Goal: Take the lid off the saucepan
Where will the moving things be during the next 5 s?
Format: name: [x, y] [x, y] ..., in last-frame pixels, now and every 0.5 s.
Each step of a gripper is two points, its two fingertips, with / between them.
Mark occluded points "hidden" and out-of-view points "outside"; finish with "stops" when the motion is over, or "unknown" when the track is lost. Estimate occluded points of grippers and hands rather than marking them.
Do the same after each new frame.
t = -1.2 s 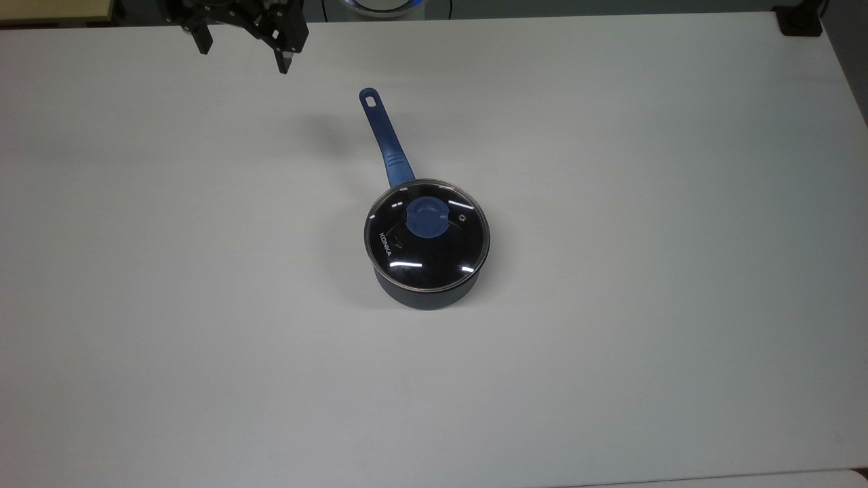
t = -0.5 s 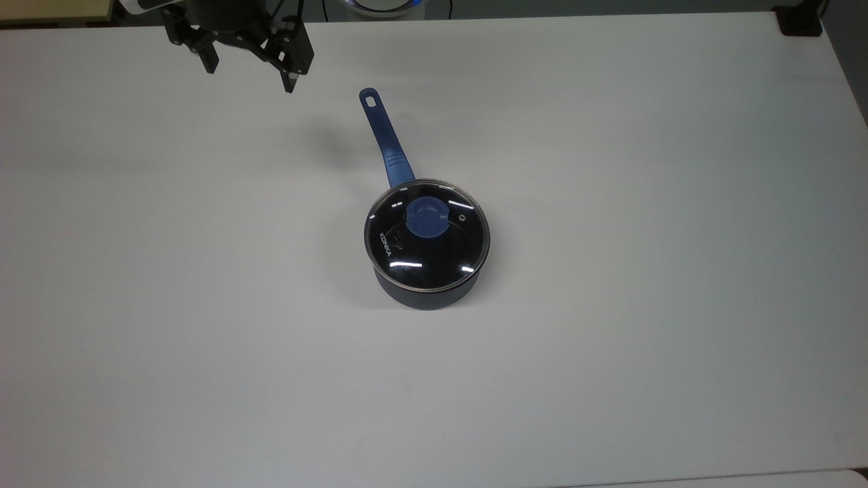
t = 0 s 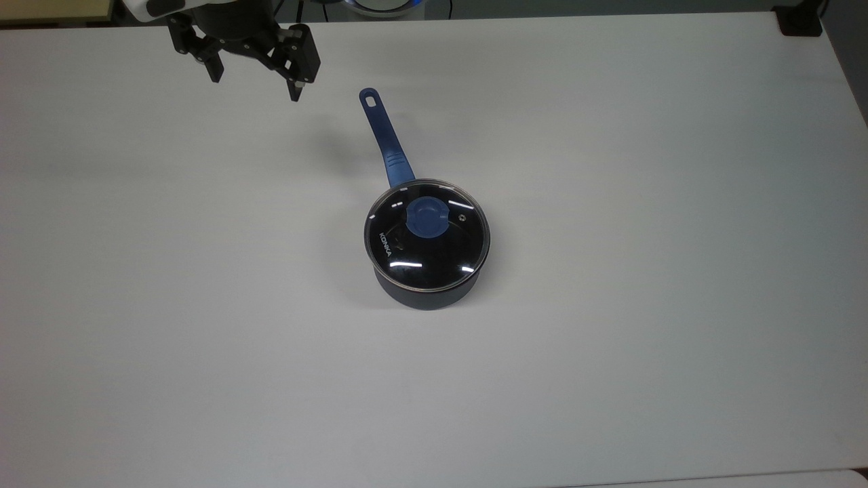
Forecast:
glass lid with blue knob: [427, 235] [427, 235] [427, 235] [427, 235] [428, 235] [421, 230] [375, 202] [258, 171] [218, 183] stops
gripper: [223, 79]/[294, 96] [270, 106]/[340, 126] [367, 195]/[434, 213] [395, 217]/[461, 230] [408, 224]/[453, 230] [410, 224]/[452, 229] [352, 186]/[396, 190] [225, 155]/[268, 158] [191, 178]/[230, 181] [194, 179]/[233, 182] [202, 175]/[267, 186]

